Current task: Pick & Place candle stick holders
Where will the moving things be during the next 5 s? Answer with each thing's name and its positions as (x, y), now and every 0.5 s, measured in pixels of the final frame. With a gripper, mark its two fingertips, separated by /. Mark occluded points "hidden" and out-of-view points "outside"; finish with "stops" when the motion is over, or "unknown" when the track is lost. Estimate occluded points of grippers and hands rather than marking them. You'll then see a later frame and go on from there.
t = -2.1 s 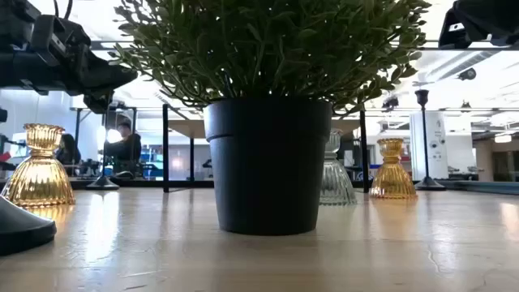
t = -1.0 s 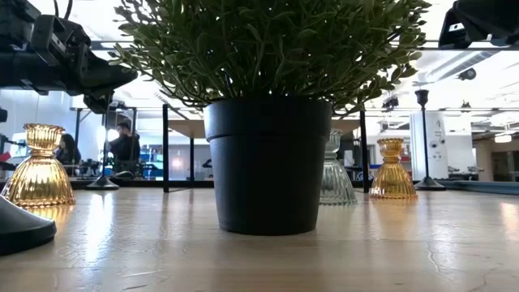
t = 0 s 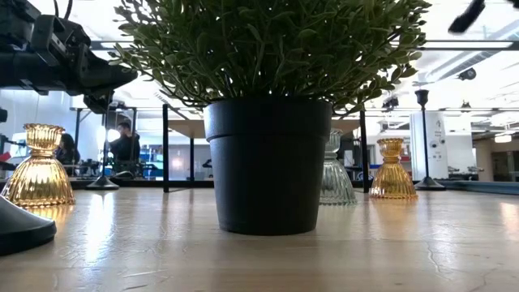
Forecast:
right gripper: (451, 31)/(457, 29) outside (489, 32)/(483, 23) (430, 92)/(434, 88) (415, 126)/(421, 123) (410, 139)/(416, 137) (404, 151)/(410, 148) (398, 162)/(403, 158) (381, 167)/(399, 163) (372, 169)/(395, 165) (370, 167)/(389, 164)

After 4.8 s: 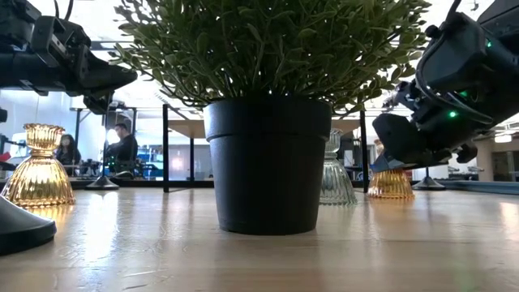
gold ribbed candle holder: (389, 169) (385, 169) (373, 145) hidden hidden hidden hidden hidden hidden hidden hidden
right gripper: (371, 169)/(391, 165) (369, 165)/(387, 162) (358, 137)/(375, 135) (338, 79)/(353, 80) (319, 48)/(333, 49) (307, 54)/(322, 56) (303, 71)/(317, 72) (302, 82)/(316, 83) (301, 85)/(317, 86) (301, 84)/(320, 84) (300, 82)/(323, 83)

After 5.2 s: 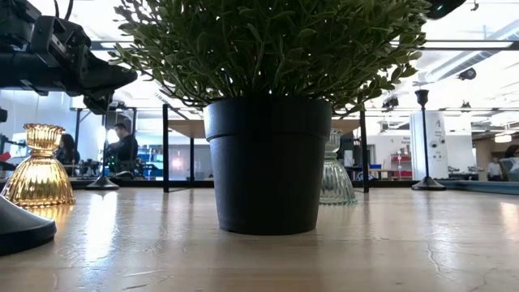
clear glass candle holder: (329, 167) (329, 167) (329, 167) (329, 167) (329, 167) (328, 167) (329, 164) (335, 157) hidden hidden hidden
right gripper: (300, 81)/(324, 82) (308, 53)/(331, 55) (332, 53)/(355, 56) (357, 95)/(377, 95) (359, 137)/(374, 135) (340, 161)/(349, 160) (324, 156)/(336, 157) (323, 148)/(334, 146) (311, 99)/(323, 99) (297, 49)/(309, 49) (283, 32)/(296, 32)

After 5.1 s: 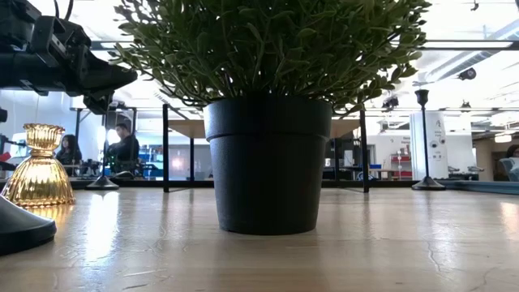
right gripper: (280, 28)/(293, 28) (272, 39)/(285, 39) (268, 53)/(281, 53) (268, 60)/(281, 60) (268, 67)/(281, 67) (268, 73)/(281, 73) (268, 77)/(281, 77) (268, 80)/(281, 80) (268, 83)/(281, 83) stops

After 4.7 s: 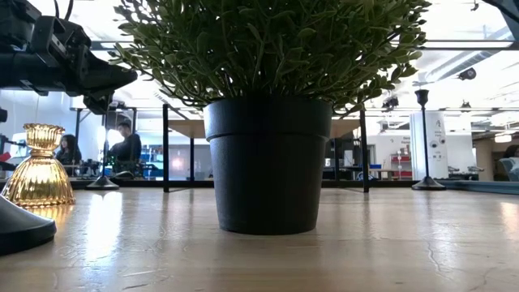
left gripper: (136, 75)/(134, 72) (136, 75)/(134, 72) (136, 75)/(134, 72) (136, 75)/(134, 72) (136, 75)/(134, 72) (136, 75)/(134, 72) (136, 75)/(134, 72) (136, 75)/(134, 72) (137, 70)/(134, 68) (137, 55)/(134, 56) (138, 41)/(135, 45)
right gripper: (268, 84)/(281, 84) (264, 84)/(285, 84) (263, 84)/(287, 84) (272, 69)/(297, 70) (303, 50)/(327, 52) (361, 54)/(381, 60) (418, 58)/(435, 68) (424, 45)/(433, 47) (433, 54)/(437, 52) (449, 98)/(448, 94) (465, 142)/(460, 136)

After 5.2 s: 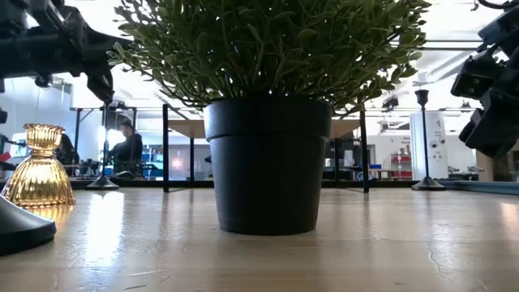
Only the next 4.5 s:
left gripper: (141, 46)/(138, 50) (165, 75)/(161, 75) (189, 120)/(185, 114) (221, 141)/(214, 138) (230, 147)/(222, 144) (238, 154)/(230, 151) (247, 160)/(238, 157) (251, 161)/(241, 158) (255, 162)/(245, 159) (258, 162)/(248, 160)
right gripper: (465, 143)/(460, 137) (465, 143)/(460, 137) (465, 143)/(460, 137) (455, 147)/(458, 135) (444, 122)/(447, 115) (432, 98)/(436, 94) (421, 74)/(425, 73) stops

